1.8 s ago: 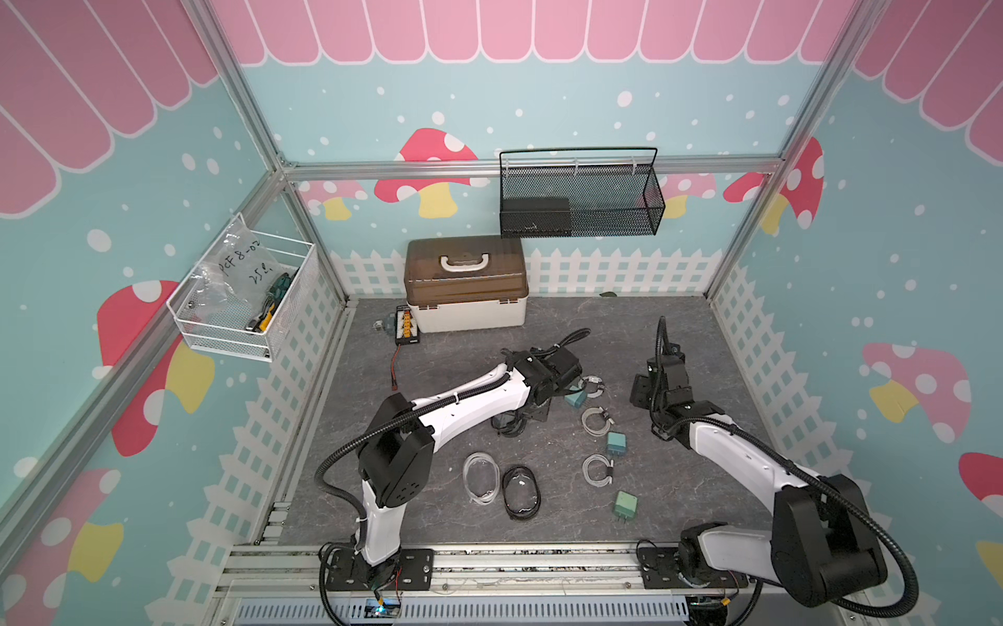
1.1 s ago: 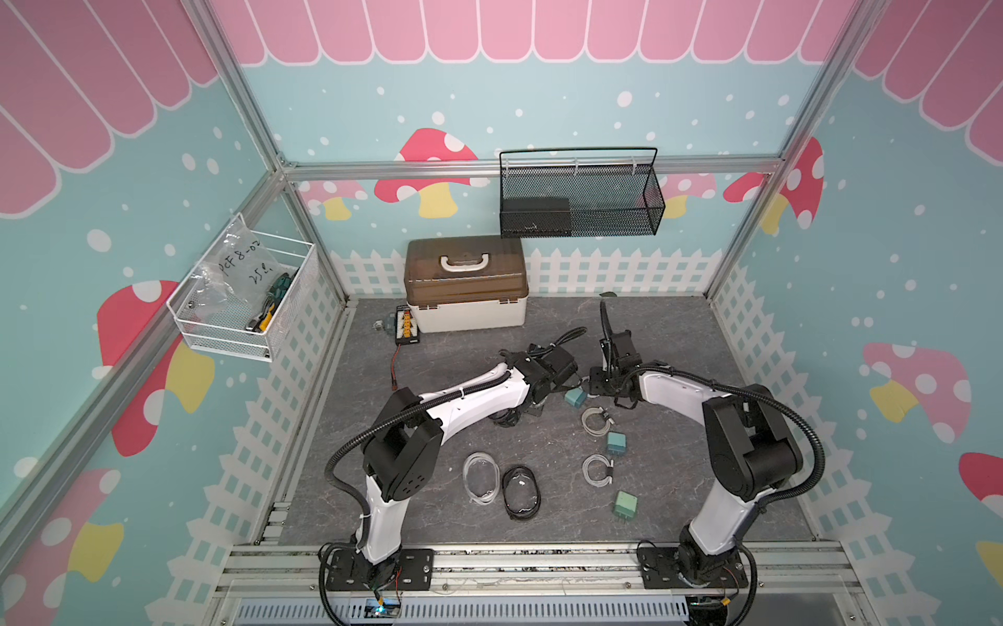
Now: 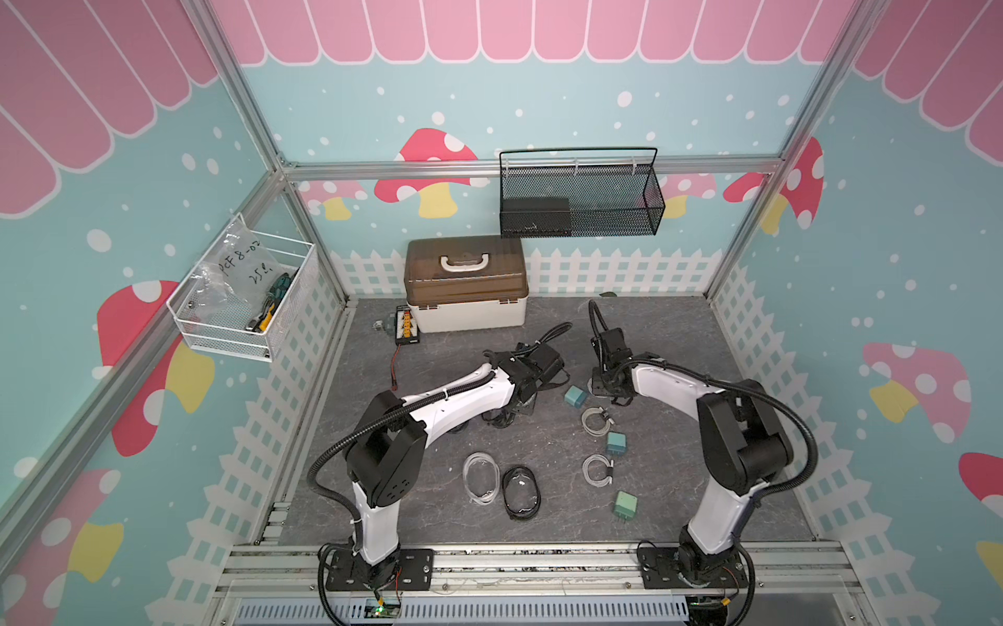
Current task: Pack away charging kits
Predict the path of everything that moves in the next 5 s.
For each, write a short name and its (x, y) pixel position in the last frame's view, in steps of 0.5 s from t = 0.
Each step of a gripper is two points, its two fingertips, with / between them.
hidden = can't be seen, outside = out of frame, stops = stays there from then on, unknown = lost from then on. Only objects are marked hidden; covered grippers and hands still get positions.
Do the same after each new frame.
clear black-rimmed zip pouch: (500, 408) (502, 409) (507, 409) (513, 405) (514, 405) (520, 410) (519, 410) (509, 411) (502, 412) stops
coiled white cable: (599, 385) (567, 391) (538, 402) hidden hidden (520, 413) (519, 413) (509, 414) (502, 415) stops
right gripper: (596, 387)/(596, 380) (568, 394)/(568, 387) (537, 406)/(537, 398) (526, 408)/(526, 400) (525, 407)/(525, 399) (526, 408)/(526, 398) (529, 410)/(529, 392) (553, 401)/(552, 382) (566, 401)/(564, 382) (565, 406)/(564, 388) (562, 408)/(560, 392)

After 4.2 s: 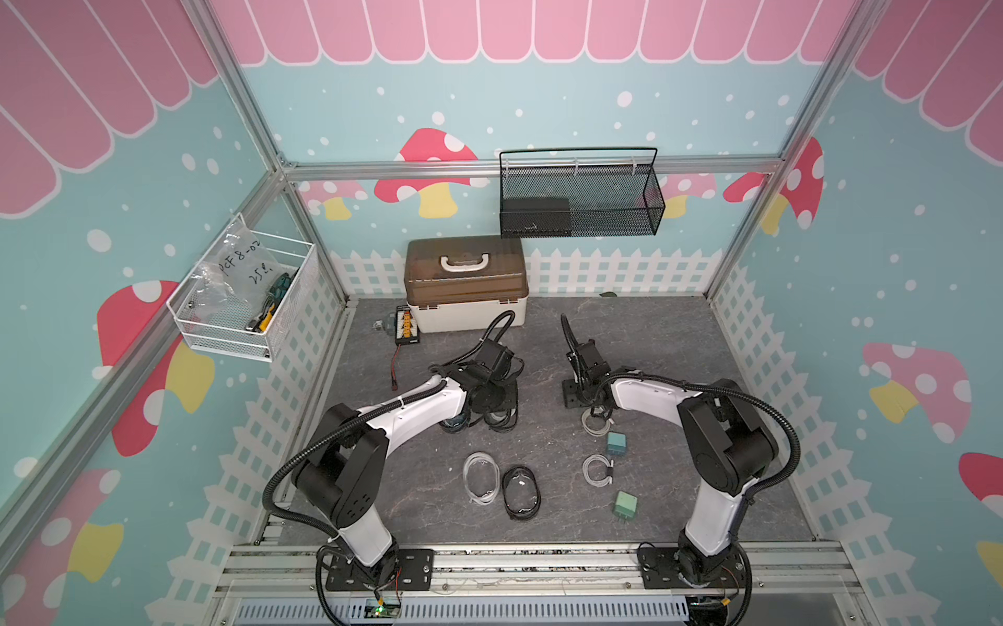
clear black-rimmed zip pouch: (500, 412) (501, 412) (501, 412) (506, 412) (512, 412) (511, 408) (516, 407) stops
coiled white cable: (500, 415) (501, 415) (501, 415) (506, 415) (512, 413) (511, 410) (516, 408) stops
left gripper: (505, 402)/(501, 398) (505, 402)/(502, 398) (506, 402)/(503, 398) (512, 402)/(509, 398) (519, 402)/(517, 396) stops
right gripper: (567, 405)/(566, 387) (564, 407)/(562, 390) (560, 408)/(559, 394) (547, 412)/(545, 398) (528, 416)/(527, 402) (523, 419)/(522, 405) (526, 418)/(525, 404) (527, 418)/(526, 402) (538, 420)/(537, 398) (542, 434)/(540, 414) (528, 427)/(526, 407)

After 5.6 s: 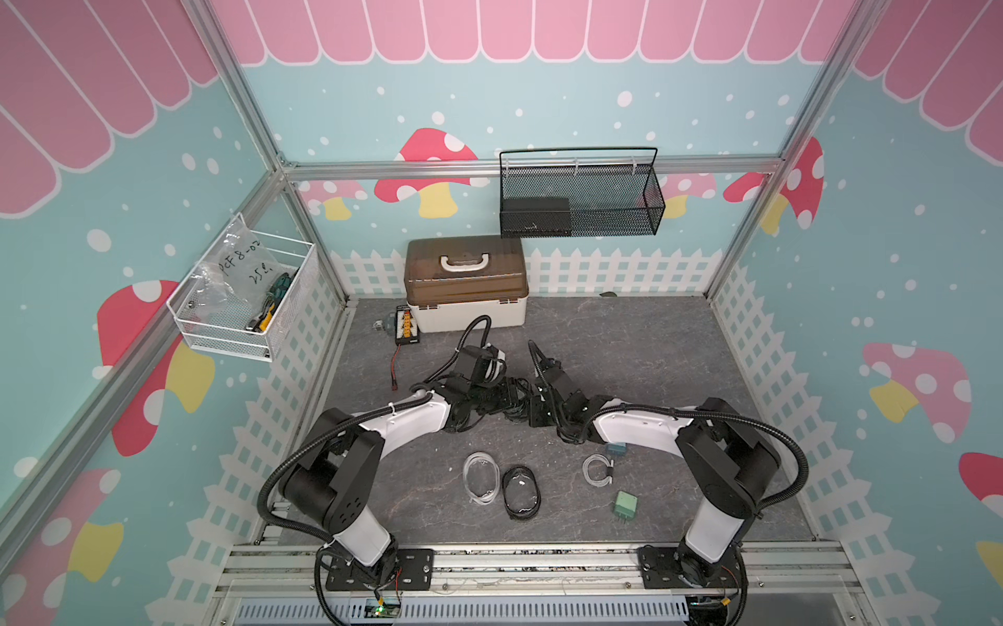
clear black-rimmed zip pouch: (517, 399) (517, 399) (517, 401) (519, 402) (519, 402) (520, 402) (522, 402) (523, 401) (520, 405) (517, 408) (499, 344)
coiled white cable: (517, 398) (517, 396) (517, 398) (519, 399) (519, 399) (520, 399) (522, 399) (523, 398) (520, 401) (517, 405) (499, 339)
teal charger cube: hidden (516, 402) (516, 402) (517, 404) (519, 405) (520, 404) (522, 402) (525, 404) (522, 409) (519, 415) (500, 350)
left gripper: (516, 399)/(514, 393) (501, 401)/(498, 377) (494, 396)/(491, 377) (509, 399)/(505, 380) (512, 401)/(511, 383) (516, 398)/(514, 382) (517, 394)/(520, 382) (519, 394)/(523, 385) (516, 400)/(520, 391) (512, 405)/(517, 398) (493, 356)/(487, 344)
right gripper: (530, 421)/(528, 399) (542, 408)/(542, 385) (530, 412)/(530, 393) (530, 413)/(530, 396) (528, 413)/(528, 396) (530, 413)/(530, 398) (531, 413)/(531, 398) (533, 413)/(533, 398) (541, 407)/(540, 388) (550, 401)/(547, 379) (552, 393)/(548, 363)

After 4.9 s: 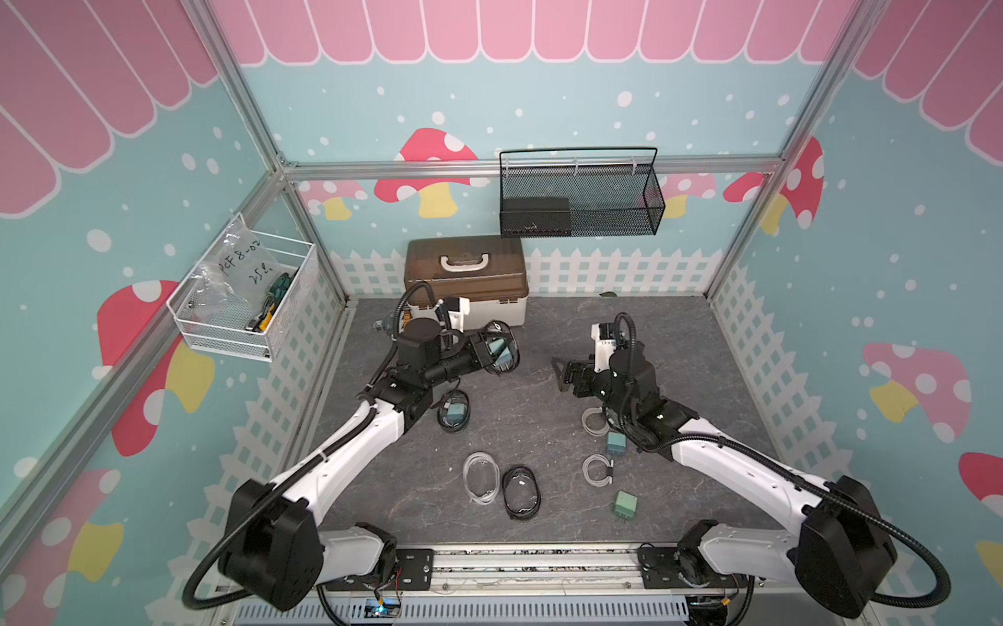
clear black-rimmed zip pouch: (498, 347) (502, 332) (505, 333) (508, 338) (509, 336) (506, 341) (497, 355) (490, 360) (474, 353) (481, 348) (481, 345)
coiled white cable: (498, 343) (500, 323) (502, 323) (505, 328) (506, 327) (503, 332) (495, 346) (489, 351) (471, 344) (478, 339) (478, 335)
teal charger cube: (500, 352) (503, 339) (506, 342) (510, 348) (512, 347) (509, 352) (501, 366) (495, 371) (479, 363) (486, 357) (486, 354)
left gripper: (491, 358)/(486, 347) (502, 348)/(490, 328) (509, 349)/(494, 329) (514, 354)/(498, 334) (516, 351)/(500, 333) (512, 355)/(497, 338) (505, 368)/(489, 354) (499, 369)/(484, 355) (481, 360)/(468, 346) stops
right gripper: (563, 390)/(553, 360) (509, 404)/(526, 373) (500, 400)/(519, 373) (502, 390)/(518, 370) (501, 383)/(514, 368) (505, 383)/(517, 371) (500, 391)/(511, 382) (502, 391)/(512, 385) (514, 366)/(519, 359) (488, 390)/(509, 367) (488, 382)/(502, 369)

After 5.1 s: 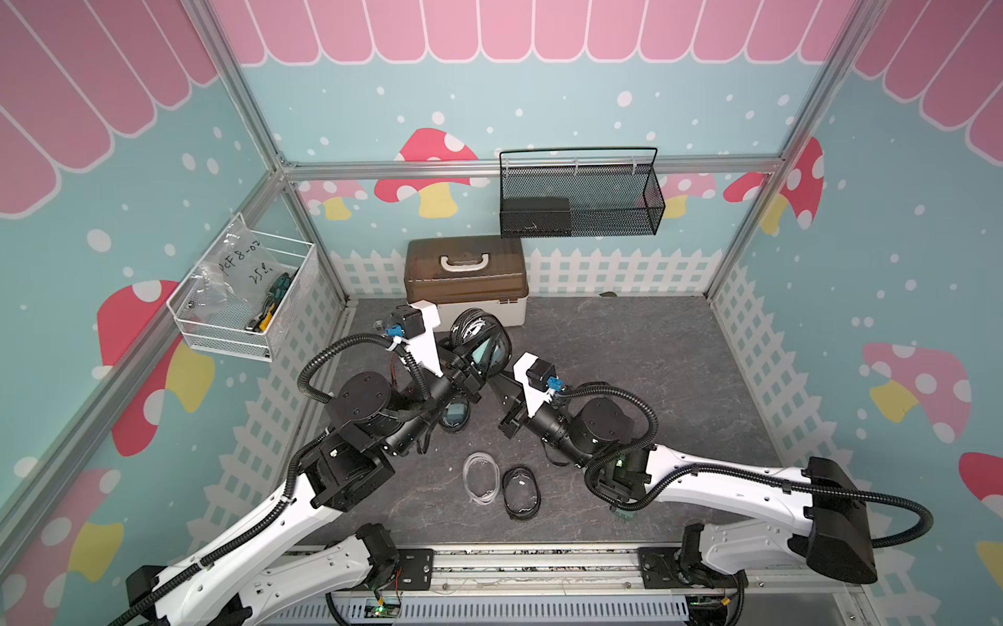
clear black-rimmed zip pouch: (481, 344) (480, 345) (477, 349) (489, 369) (507, 387) (522, 401) (528, 386) (531, 362) (526, 355) (519, 354) (512, 361)
coiled white cable: (478, 335) (477, 336) (475, 339) (489, 360) (508, 379) (524, 393) (529, 378) (532, 356) (528, 349) (521, 348) (512, 355)
teal charger cube: (486, 354) (485, 355) (483, 358) (494, 377) (510, 393) (526, 408) (528, 391) (529, 368) (522, 361) (514, 362) (509, 368)
left gripper: (486, 358)/(472, 346) (485, 359)/(471, 346) (481, 360)/(467, 347) (496, 377)/(487, 363) (515, 393)/(511, 377) (529, 409)/(524, 392) (540, 397)/(531, 383) (543, 382)/(530, 370) (536, 370)/(522, 358) (523, 368)/(513, 354) (521, 373)/(510, 359)
right gripper: (489, 380)/(501, 369) (492, 376)/(503, 365) (499, 362)/(506, 353) (512, 367)/(517, 358) (524, 374)/(527, 364) (531, 374)/(534, 363) (539, 354)/(542, 346) (547, 341)/(554, 332) (549, 344)/(554, 331) (545, 344)/(548, 332) (534, 346)/(538, 337)

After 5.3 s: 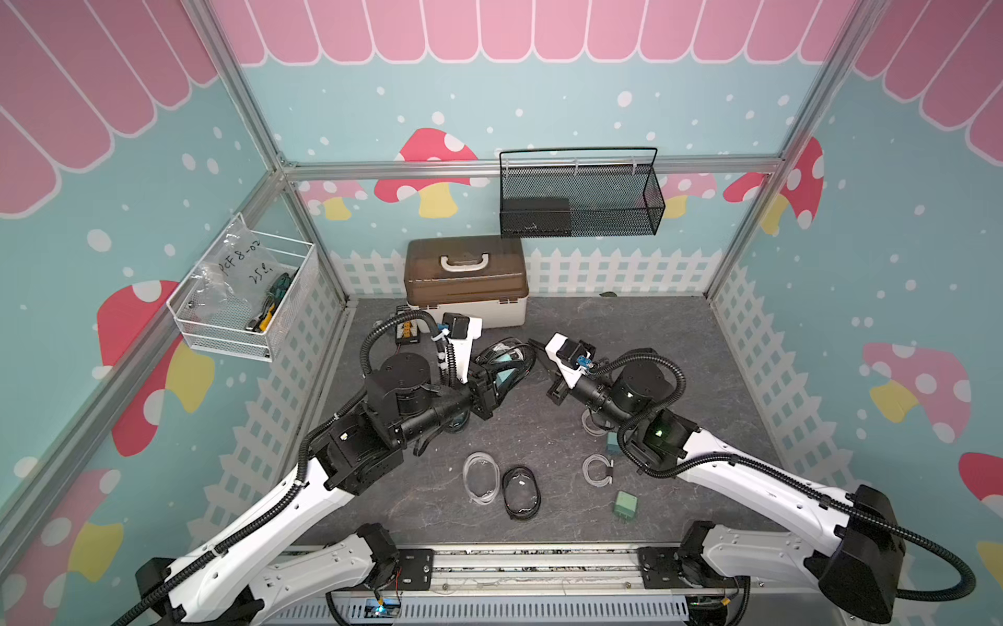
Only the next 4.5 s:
clear black-rimmed zip pouch: (508, 365) (514, 372) (507, 381) (502, 389) (503, 394) (497, 402) stops
coiled white cable: (508, 358) (514, 365) (508, 378) (505, 387) (506, 392) (501, 399) stops
teal charger cube: (506, 371) (512, 377) hidden hidden hidden (496, 404) stops
left gripper: (520, 376)/(508, 362) (521, 381)/(511, 368) (513, 388)/(506, 377) (508, 393)/(504, 384) (507, 396)/(503, 385) (492, 399)/(492, 381) (479, 398)/(473, 376) (521, 461)/(509, 445) (547, 500)/(531, 486) (542, 505)/(526, 489)
right gripper: (528, 347)/(533, 340) (527, 355)/(531, 345) (554, 381)/(553, 360) (572, 402)/(568, 375) (574, 411)/(572, 385) (589, 411)/(587, 384) (591, 419)/(591, 391) (599, 429)/(597, 403) (605, 439)/(603, 414) (606, 441)/(605, 416)

